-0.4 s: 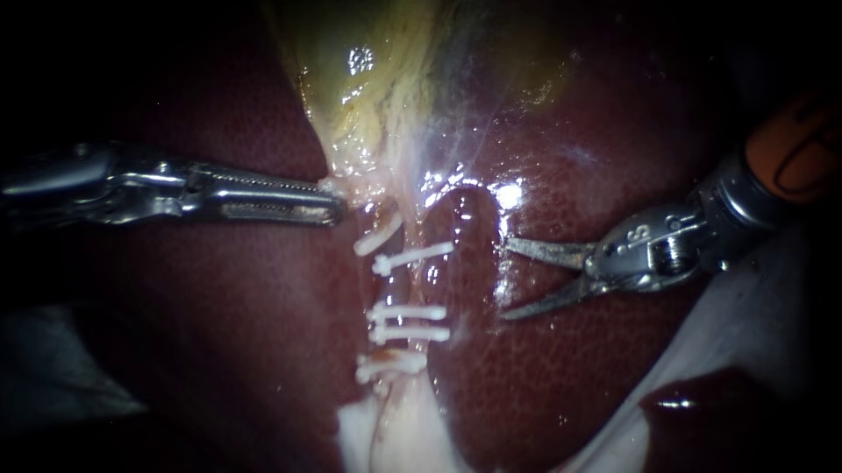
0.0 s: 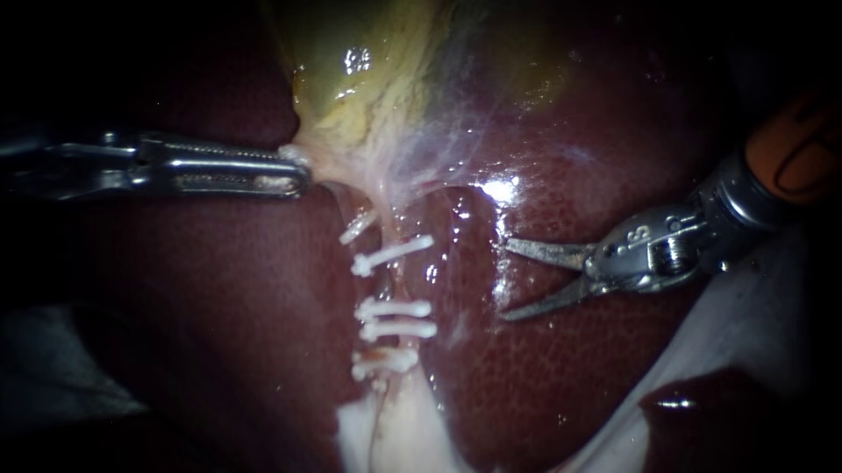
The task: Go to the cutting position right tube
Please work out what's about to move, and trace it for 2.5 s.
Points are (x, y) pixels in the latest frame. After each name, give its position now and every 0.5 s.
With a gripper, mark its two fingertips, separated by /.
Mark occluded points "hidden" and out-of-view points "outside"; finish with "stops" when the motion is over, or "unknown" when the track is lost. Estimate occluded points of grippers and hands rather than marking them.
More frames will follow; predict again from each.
right gripper: (505, 244)/(501, 315) (452, 256)/(448, 319) (404, 264)/(403, 322) (365, 267)/(370, 322) (326, 270)/(337, 322) (303, 272)/(317, 322)

